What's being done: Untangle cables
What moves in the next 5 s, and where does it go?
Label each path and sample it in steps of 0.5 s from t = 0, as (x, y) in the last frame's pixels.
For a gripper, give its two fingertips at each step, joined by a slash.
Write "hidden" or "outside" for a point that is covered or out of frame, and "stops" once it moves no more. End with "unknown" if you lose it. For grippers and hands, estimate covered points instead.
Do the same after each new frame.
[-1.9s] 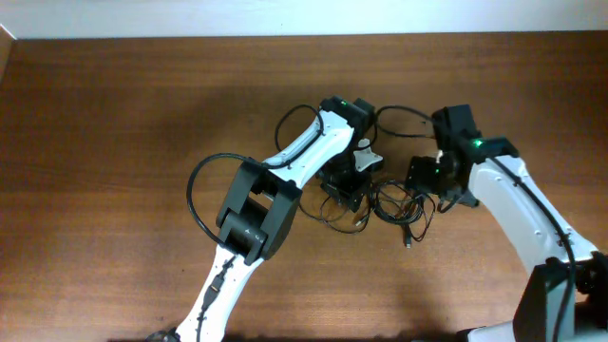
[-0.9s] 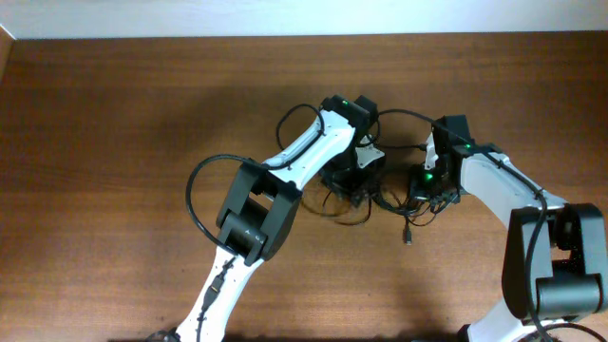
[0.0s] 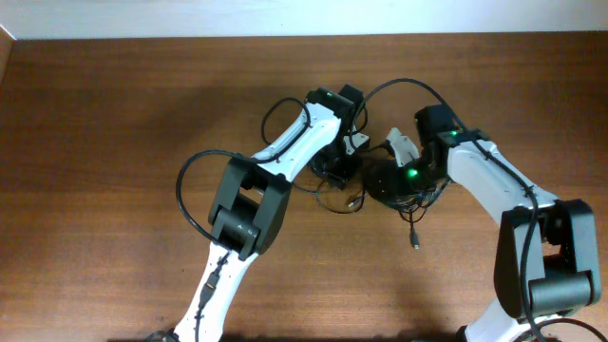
thin black cable: (375, 194) (369, 193) (367, 192) (372, 184) (372, 183) (384, 190) (383, 178) (382, 167) (382, 158) (389, 171) (409, 176)
thick black USB cable: (385, 193) (379, 192) (378, 192) (378, 182) (378, 182) (388, 188) (384, 173) (381, 159) (374, 146) (353, 146) (344, 160)
black cable with silver plugs: (359, 190) (354, 188) (351, 186) (355, 181) (355, 181) (367, 188) (364, 173) (359, 159) (351, 146) (338, 144) (333, 160)
robot's left gripper: (339, 186)/(346, 189) (330, 182)/(334, 183) (330, 182)/(334, 183) (330, 182)/(333, 183) (330, 175)/(348, 180) (363, 191)/(378, 193) (361, 182)/(361, 182) (378, 151)/(378, 151) (358, 141)/(358, 141) (333, 134)/(333, 134) (301, 151)/(315, 157)
robot's right gripper: (372, 194)/(388, 191) (341, 189)/(353, 194) (353, 180)/(354, 180) (386, 175)/(386, 175) (380, 183)/(387, 185) (397, 187)/(411, 190) (404, 179)/(419, 181) (404, 185)/(420, 189) (416, 158)/(433, 165) (424, 179)/(424, 179) (479, 186)/(479, 186)

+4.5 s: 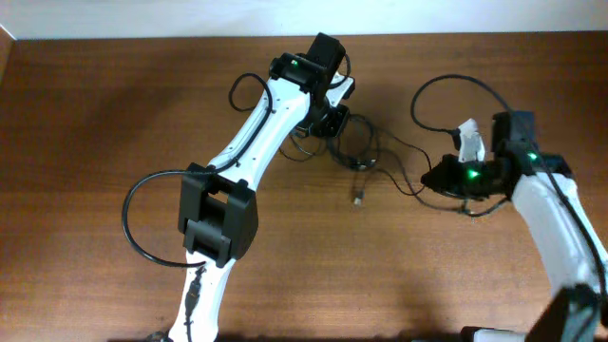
thin black cable: (389, 171) (409, 176) (414, 176) (418, 177) (414, 175) (380, 176) (372, 188) (369, 190) (359, 182) (315, 167) (312, 172)
thick black USB cable: (353, 146) (344, 160) (345, 161) (348, 161) (346, 161) (325, 173) (332, 203) (336, 220) (338, 209) (312, 169) (308, 171)
black cable with silver plugs: (338, 144) (333, 160) (337, 161) (342, 161) (338, 160) (333, 169) (337, 193) (340, 207) (338, 196) (313, 163) (310, 165)
robot's left gripper: (333, 134)/(333, 134) (301, 151)/(315, 157) (339, 143)/(363, 148) (344, 160)/(366, 165) (357, 154)/(357, 154) (340, 145)/(340, 145) (381, 195)/(384, 205) (292, 167)/(330, 188) (309, 178)/(309, 178) (300, 138)/(300, 138) (292, 177)/(292, 177)
robot's right gripper: (424, 179)/(424, 179) (479, 186)/(479, 186) (484, 194)/(490, 197) (473, 190)/(485, 197) (472, 190)/(483, 196) (430, 176)/(442, 180) (406, 174)/(425, 177) (415, 175)/(440, 181) (388, 207)/(413, 215) (340, 194)/(347, 198) (332, 204)/(339, 207)

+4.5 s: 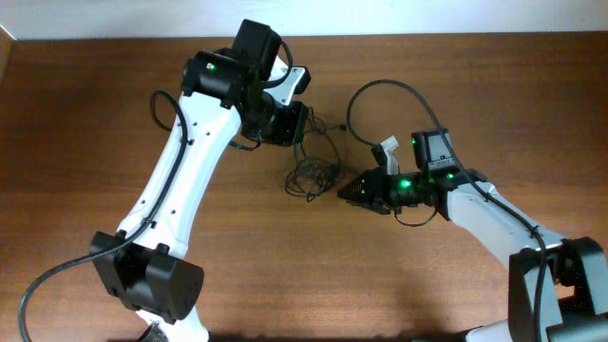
thin black cable: (315, 167) (312, 172) (309, 176) (306, 181) (314, 189) (322, 198) stops
thick black USB cable: (312, 169) (308, 171) (305, 173) (302, 175) (302, 178) (302, 182) stops
robot's left gripper: (300, 138)/(300, 138) (292, 177)/(292, 177) (282, 178)/(305, 177) (298, 183)/(299, 183) (301, 183)/(301, 183) (287, 180)/(288, 180) (267, 182)/(297, 176) (288, 149)/(309, 148) (265, 160)/(282, 152) (274, 164)/(283, 153) (272, 158)/(279, 149)
robot's right gripper: (340, 194)/(347, 198) (332, 204)/(339, 207) (330, 210)/(331, 210) (314, 181)/(314, 181) (318, 146)/(318, 146) (422, 88)/(422, 88) (424, 163)/(426, 164) (408, 183)/(413, 185) stops

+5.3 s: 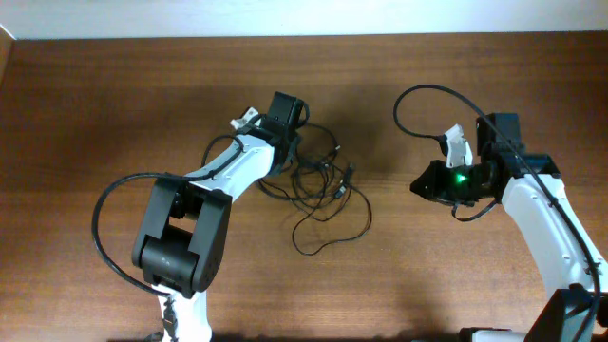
thin black cable: (324, 200) (298, 203) (273, 205) (267, 205) stops
thick black USB cable: (302, 181) (296, 191) (290, 201) (298, 211) stops
black cable with silver plugs: (310, 170) (292, 177) (273, 183) (271, 186) (270, 186) (270, 186) (270, 185) stops
robot's left gripper: (280, 146)/(280, 146) (285, 52)/(285, 52) (335, 170)/(335, 170) (334, 224)/(365, 237) (250, 168)/(295, 173) (262, 159)/(305, 149) (252, 161)/(296, 149) (251, 169)/(294, 159) (242, 166)/(277, 156) (233, 164)/(246, 160) (249, 170)/(254, 168)
robot's right gripper: (412, 187)/(415, 188) (391, 160)/(393, 161) (394, 164)/(403, 168) (410, 176)/(422, 180) (370, 185)/(406, 191) (369, 187)/(405, 191) (369, 187)/(406, 191) (369, 187)/(406, 191) (369, 187)/(406, 191) (369, 187)/(406, 191) (330, 172)/(353, 175)

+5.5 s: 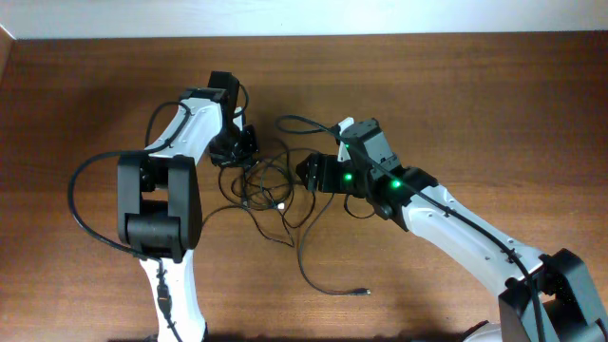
thin black cable: (266, 205) (266, 206) (266, 206) (266, 207) (282, 205) (311, 193) (320, 188) (328, 193) (340, 190) stops
thick black USB cable: (295, 211) (295, 211) (295, 211) (295, 212) (297, 211) (298, 196) (297, 181) (298, 193) (298, 199) (296, 201) (293, 203)
black cable with silver plugs: (270, 181) (270, 181) (270, 181) (271, 181) (274, 182) (289, 178) (309, 174) stops
robot's left gripper: (248, 166)/(251, 165) (250, 164)/(250, 163) (249, 164)/(251, 163) (250, 164)/(252, 163) (252, 164)/(252, 164) (253, 165)/(253, 165) (253, 165)/(253, 165) (252, 165)/(253, 165) (253, 166)/(253, 166) (265, 142)/(296, 144) (277, 176)/(281, 177)
robot's right gripper: (298, 169)/(327, 171) (263, 180)/(282, 181) (255, 175)/(272, 176) (251, 179)/(267, 179) (265, 173)/(266, 173) (299, 140)/(299, 140) (310, 158)/(310, 158) (317, 164)/(341, 162) (376, 177)/(412, 178) (380, 168)/(413, 184) (391, 193)/(391, 193)

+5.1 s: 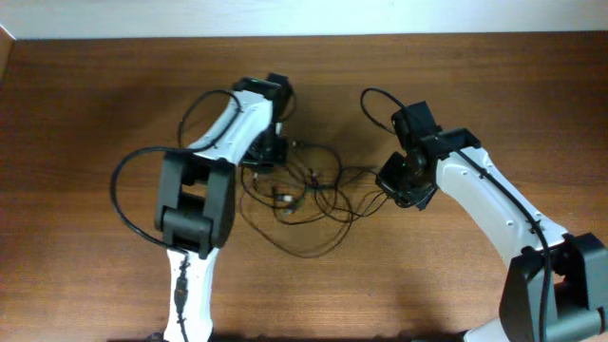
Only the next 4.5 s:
thin black cable: (342, 192) (348, 151) (354, 110) (372, 82) (436, 103) (500, 123) (515, 158) (516, 161) (511, 154) (518, 154)
black cable with silver plugs: (310, 175) (314, 169) (318, 164) (321, 160) stops
robot's right gripper: (389, 193)/(389, 193) (348, 153)/(348, 153) (375, 15)/(375, 15) (419, 20)/(419, 20) (564, 0)/(564, 0) (558, 121)/(558, 121) (574, 205)/(577, 208) (524, 143)/(539, 168) (472, 136)/(472, 136) (527, 146)/(527, 147)

